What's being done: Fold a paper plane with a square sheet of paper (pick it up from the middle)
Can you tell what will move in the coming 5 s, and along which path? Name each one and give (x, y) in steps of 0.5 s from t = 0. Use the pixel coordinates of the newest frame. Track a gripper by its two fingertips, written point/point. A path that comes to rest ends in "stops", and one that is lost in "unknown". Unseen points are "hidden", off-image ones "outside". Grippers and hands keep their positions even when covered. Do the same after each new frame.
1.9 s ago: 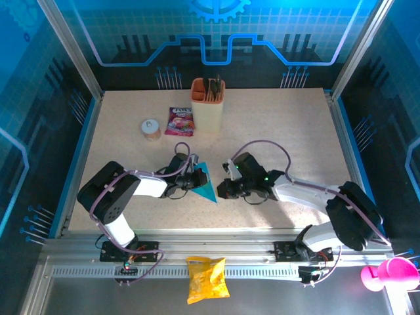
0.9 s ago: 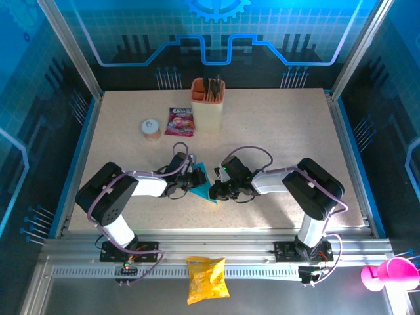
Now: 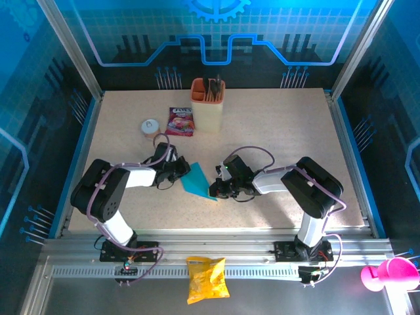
teal folded paper: (196, 181) (196, 181) (196, 181) (196, 181) (197, 180) (197, 181) (197, 184) (198, 186) (198, 189) (197, 190) (194, 190)
robot's left gripper: (187, 168)/(187, 168) (181, 167)/(181, 167) (202, 184)/(203, 184) (206, 188)/(206, 188) (201, 183)/(201, 183) (186, 169)/(186, 169) (168, 161)/(168, 161) (191, 180)/(191, 180) (195, 185)/(195, 185) (182, 176)/(182, 176) (174, 165)/(174, 165)

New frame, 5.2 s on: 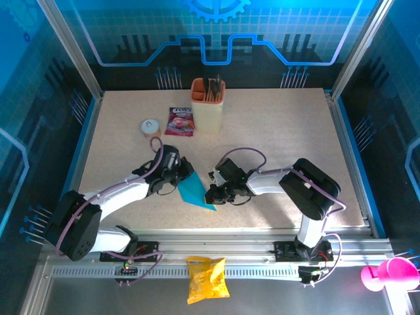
teal folded paper: (194, 190) (195, 190) (199, 188) (200, 185) (202, 183) (203, 182) (203, 182) (210, 176) (249, 153) (263, 159) (241, 181)
robot's left gripper: (191, 169)/(191, 169) (194, 182)/(194, 182) (198, 181)/(198, 181) (199, 177)/(199, 177) (200, 175)/(200, 175) (201, 174)/(201, 174) (201, 174)/(201, 174) (195, 173)/(195, 173) (172, 166)/(176, 163) (161, 179)/(172, 169) (159, 182)/(171, 172)
robot's right gripper: (208, 204)/(208, 204) (207, 203)/(207, 203) (215, 211)/(215, 211) (223, 204)/(227, 204) (218, 202)/(223, 203) (218, 202)/(223, 203) (213, 194)/(217, 196) (218, 192)/(218, 192) (247, 161)/(247, 161) (275, 174)/(275, 174) (240, 196)/(241, 195)

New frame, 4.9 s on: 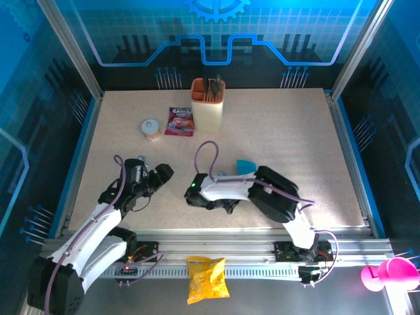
teal folded paper: (241, 180) (240, 181) (239, 182) (239, 182) (239, 182) (235, 181) (233, 180) (233, 181) (232, 181) (230, 183) (230, 185)
robot's left gripper: (159, 182)/(171, 171) (162, 184)/(174, 173) (199, 185)/(214, 180) (232, 192)/(248, 191) (238, 190)/(253, 189) (230, 187)/(244, 184) (227, 187)/(241, 185) (227, 188)/(240, 186) (226, 188)/(239, 186) (218, 191)/(232, 195) (218, 198)/(231, 207)
robot's right gripper: (246, 193)/(246, 193) (218, 190)/(230, 183) (244, 180)/(257, 179) (259, 180)/(271, 184) (258, 186)/(269, 191) (253, 188)/(263, 193) (245, 188)/(253, 192) (241, 189)/(247, 192) (242, 187)/(242, 187) (240, 189)/(241, 189) (241, 192)/(241, 192)

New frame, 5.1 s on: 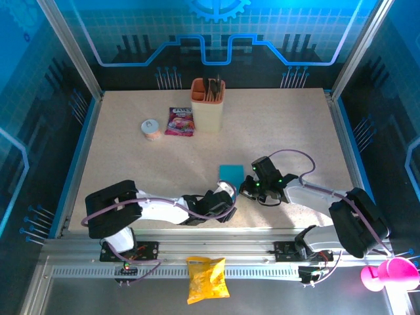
robot's left gripper: (218, 197)/(231, 207) (220, 195)/(230, 203) (223, 197)/(227, 201) (223, 200)/(224, 201) (222, 204)/(223, 204) (222, 204)/(222, 204) (221, 202)/(221, 202) (219, 202)/(219, 202) stops
robot's right gripper: (241, 192)/(241, 192) (240, 191)/(240, 191) (239, 192)/(240, 192) (250, 177)/(253, 178) (230, 175)/(230, 175) (225, 185)/(225, 185) (224, 185)/(224, 185) (224, 185)/(224, 185) (223, 185)/(223, 185) (222, 185)/(222, 185) (223, 180)/(223, 180)

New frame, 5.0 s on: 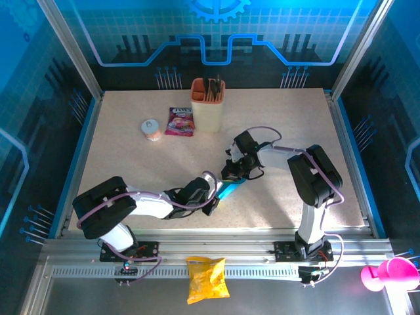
robot's right gripper: (223, 180)/(223, 180) (227, 177)/(228, 177) (224, 194)/(224, 194) (222, 192)/(222, 192) (221, 189)/(221, 189) (219, 188)/(219, 188) stops

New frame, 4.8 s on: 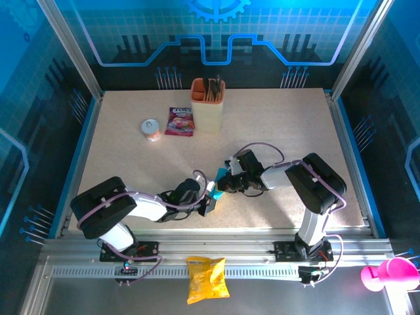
robot's left gripper: (216, 202)/(216, 202) (213, 208)/(213, 208) (209, 218)/(209, 218) (216, 196)/(216, 196) (217, 205)/(217, 205) stops
robot's right gripper: (217, 190)/(217, 190) (217, 190)/(217, 190) (217, 190)/(218, 190) (217, 190)/(217, 190) (217, 189)/(217, 189) (222, 184)/(222, 184) (221, 200)/(221, 200) (217, 200)/(217, 200) (213, 198)/(213, 198) (209, 195)/(210, 195) (211, 185)/(211, 185)

